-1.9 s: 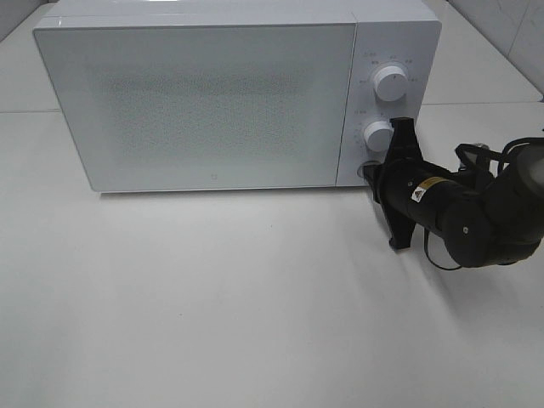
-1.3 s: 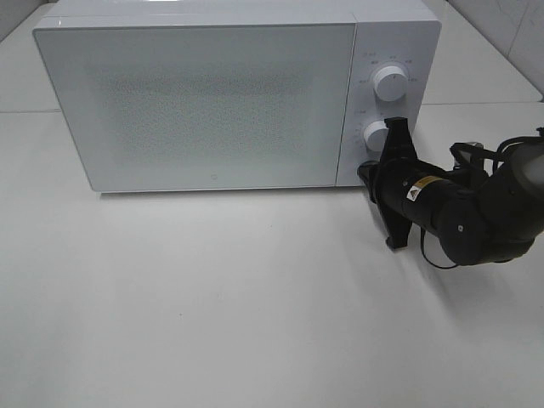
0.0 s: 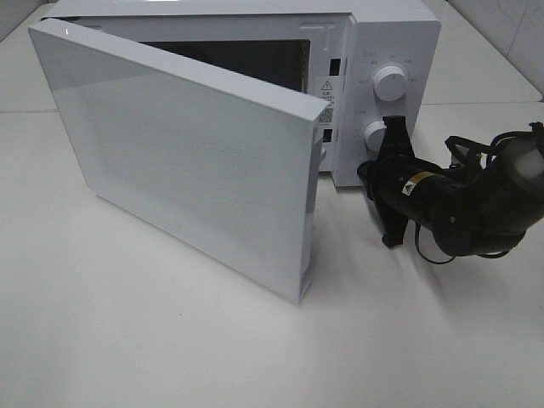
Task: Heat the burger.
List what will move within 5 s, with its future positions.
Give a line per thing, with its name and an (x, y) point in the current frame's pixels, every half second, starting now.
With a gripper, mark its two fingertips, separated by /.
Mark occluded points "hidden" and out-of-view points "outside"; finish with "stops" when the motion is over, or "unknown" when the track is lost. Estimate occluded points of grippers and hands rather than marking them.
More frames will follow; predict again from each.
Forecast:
white microwave door: (177, 155) (144, 177) (130, 184) stops
right gripper: (360, 168)/(360, 173) (361, 168)/(361, 173) (363, 168)/(363, 173) (365, 171)/(365, 176) (372, 176)/(372, 182) (390, 188)/(389, 194) (414, 207)/(412, 212) (438, 225)/(435, 231) (448, 237)/(445, 243) (451, 244)/(446, 249) (451, 246)/(445, 250)

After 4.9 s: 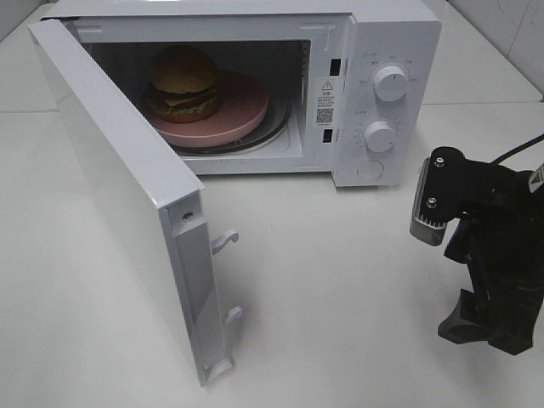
right gripper: (452, 250)/(447, 254) (444, 231)/(438, 235) (434, 207)/(428, 212) (348, 173)/(342, 178) (286, 139)/(277, 148) (259, 122)/(248, 139) (241, 114)/(223, 134) (228, 108)/(207, 131) (226, 104)/(204, 128) (225, 101)/(203, 124) (224, 101)/(202, 124)

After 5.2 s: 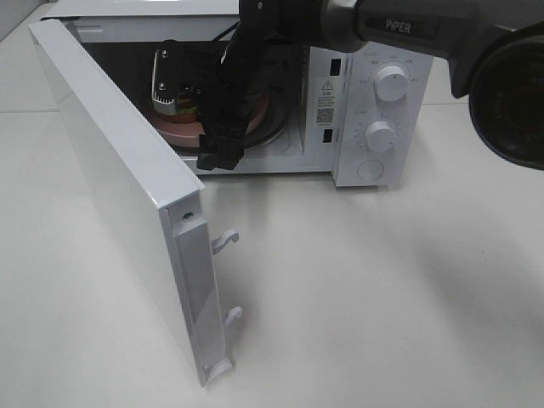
burger: (183, 85) (183, 85) (183, 85) (183, 85) (183, 85) (183, 85) (186, 86) (193, 89) (202, 92) (215, 100) (213, 106)
pink plate: (204, 109) (204, 109) (204, 109) (204, 109) (204, 109) (204, 109) (206, 110) (213, 113) (221, 117) (233, 125) (231, 133)
right gripper: (224, 100)/(201, 123) (226, 101)/(204, 124) (234, 99)/(213, 124) (233, 104)/(212, 129) (230, 110)/(210, 135) (228, 118)/(209, 143) (228, 126)/(211, 148) (227, 128)/(215, 145) (229, 131)/(221, 144) (244, 140)/(236, 153) (254, 150)/(246, 163)

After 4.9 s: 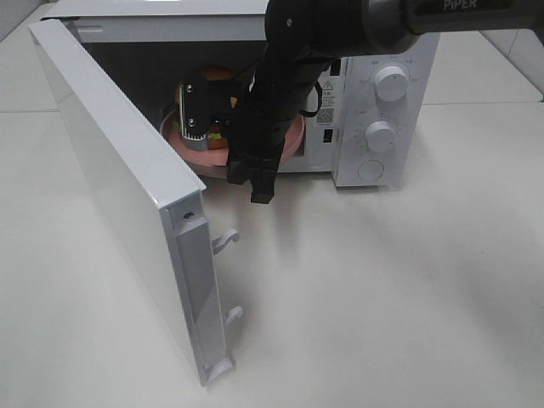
burger: (213, 107) (210, 101) (206, 94) (223, 97) (240, 101) (281, 111) (327, 124) (378, 140) (455, 155) (516, 151) hidden
pink plate: (232, 134) (229, 129) (226, 124) (245, 128) (263, 133) (304, 147) (351, 165) (404, 186) (476, 203) (521, 183) hidden
right gripper: (253, 150)/(245, 163) (258, 147)/(249, 161) (262, 145)/(253, 158) (290, 150)/(282, 163) (318, 155)/(311, 167) (363, 173)/(355, 186) (413, 195)/(405, 209) (472, 223)/(463, 237) (541, 247)/(533, 260) outside outside

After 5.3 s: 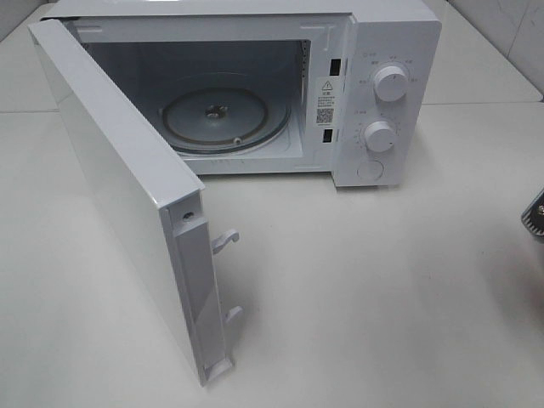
right gripper: outside outside (542, 294)/(529, 305) (538, 264)/(514, 280) (524, 227)/(503, 250) (504, 215)/(502, 244) (529, 188)/(527, 209) outside outside outside outside

